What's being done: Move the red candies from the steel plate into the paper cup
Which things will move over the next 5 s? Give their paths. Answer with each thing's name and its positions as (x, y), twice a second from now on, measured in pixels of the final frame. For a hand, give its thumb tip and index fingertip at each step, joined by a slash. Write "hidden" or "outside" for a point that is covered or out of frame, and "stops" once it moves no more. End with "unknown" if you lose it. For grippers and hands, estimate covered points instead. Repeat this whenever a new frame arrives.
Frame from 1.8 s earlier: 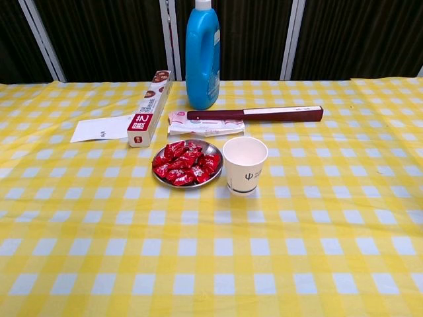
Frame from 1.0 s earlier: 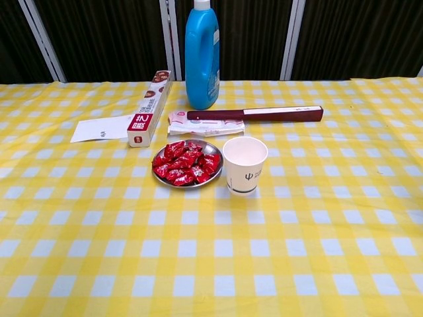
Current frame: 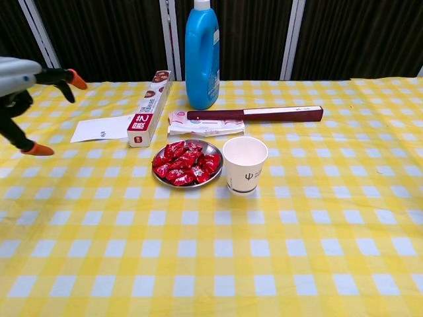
red candy: (161, 170) (161, 170) (157, 167) (151, 167) (143, 173) stops
red candy: (177, 165) (177, 165) (173, 166) (168, 163) (165, 145) (174, 112) (202, 109) (219, 127) (212, 160) (180, 203) (155, 213)
red candy: (174, 174) (174, 174) (174, 172) (173, 167) (173, 148) (182, 115) (210, 111) (227, 129) (220, 153) (207, 177) (207, 177)
red candy: (187, 160) (187, 160) (186, 162) (185, 160) (185, 143) (196, 110) (227, 107) (248, 126) (251, 132) stops
red candy: (189, 171) (189, 171) (189, 171) (190, 169) (194, 154) (205, 122) (234, 122) (248, 142) (251, 148) (254, 147) (254, 147)
red candy: (183, 180) (183, 180) (177, 178) stops
robot hand: (53, 153)/(86, 88) (167, 168)/(193, 128) (176, 175)/(195, 146) (184, 177)/(194, 158) (187, 159)/(192, 148) (200, 127)/(205, 116) (228, 126)/(235, 113) (241, 146)/(252, 131) (244, 151)/(252, 139) stops

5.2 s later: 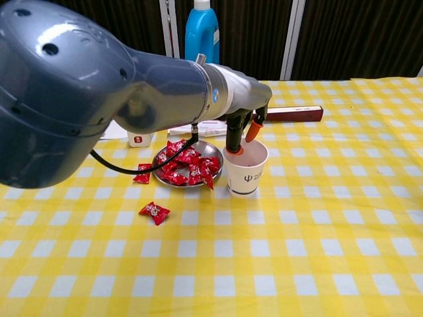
red candy: (155, 213) (155, 213) (155, 213) (155, 213) (155, 212) (156, 208) (218, 157) (239, 152) hidden hidden hidden
robot hand: (242, 151)/(248, 141) (227, 145)/(243, 124) (157, 183)/(172, 166) (135, 209)/(150, 190) (143, 215)/(157, 200) (149, 212)/(154, 201) (210, 162)/(215, 150) (237, 158)/(243, 144) (229, 164)/(241, 139) (181, 164)/(200, 136) (178, 171)/(192, 152)

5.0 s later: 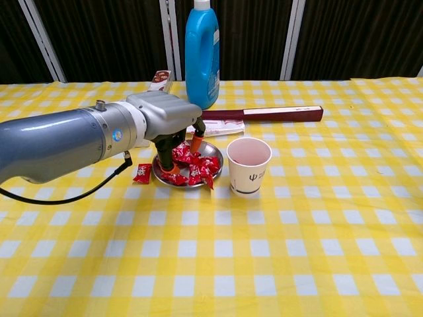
red candy: (207, 177) (207, 177) (206, 177) (201, 175) (208, 134) (243, 142) (246, 158) stops
robot hand: (178, 171)/(192, 152) (193, 181)/(206, 164) (200, 184)/(211, 170) (197, 181)/(203, 168) (207, 141)/(211, 129) (242, 149)/(247, 136) (237, 143)/(247, 122) (191, 154)/(203, 130) (176, 171)/(189, 146) (184, 178)/(198, 152) (195, 179)/(207, 158)

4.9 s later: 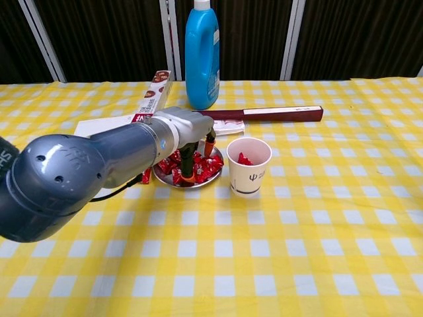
red candy: (200, 173) (204, 167) (197, 145) (207, 121) (235, 141) (257, 155) stops
red candy: (213, 164) (214, 169) (202, 171) stops
robot hand: (194, 180)/(207, 157) (199, 176)/(206, 164) (193, 153)/(199, 142) (203, 129)/(209, 118) (228, 148)/(235, 134) (241, 158)/(248, 142) (228, 136)/(236, 117) (186, 148)/(195, 129) (176, 171)/(190, 146) (179, 178)/(195, 151) (176, 181)/(193, 157)

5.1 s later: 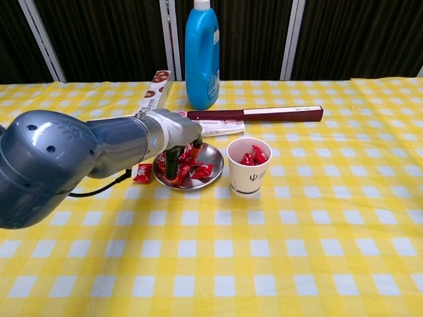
red candy: (181, 174) (181, 166) (174, 146) (197, 125) (237, 132) (252, 142) (251, 142) (249, 141) (243, 151) (241, 156) (241, 156)
red candy: (190, 162) (187, 160) (179, 139) (204, 120) (243, 126) (259, 137) (259, 137) (254, 140) (250, 149) (249, 153) (249, 153)
robot hand: (176, 182)/(193, 158) (173, 175)/(187, 156) (168, 155)/(181, 134) (193, 136)/(205, 115) (233, 143)/(244, 121) (248, 157)/(259, 133) (249, 154)/(257, 134) (248, 151)/(256, 136) (244, 143)/(253, 126) (208, 146)/(219, 127) (176, 170)/(186, 154)

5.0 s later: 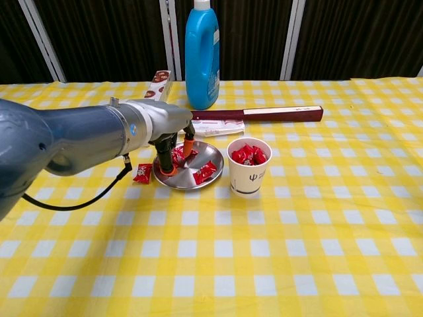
red candy: (205, 172) (205, 172) (205, 174) (200, 156) (237, 127) (252, 156) stops
robot hand: (176, 172)/(186, 157) (194, 176)/(200, 160) (206, 183)/(208, 174) (200, 162)/(204, 151) (237, 135)/(241, 123) (250, 164)/(260, 139) (223, 125)/(233, 96) (127, 148)/(137, 122) (124, 176)/(133, 155) (141, 182)/(149, 163) (137, 180)/(144, 167)

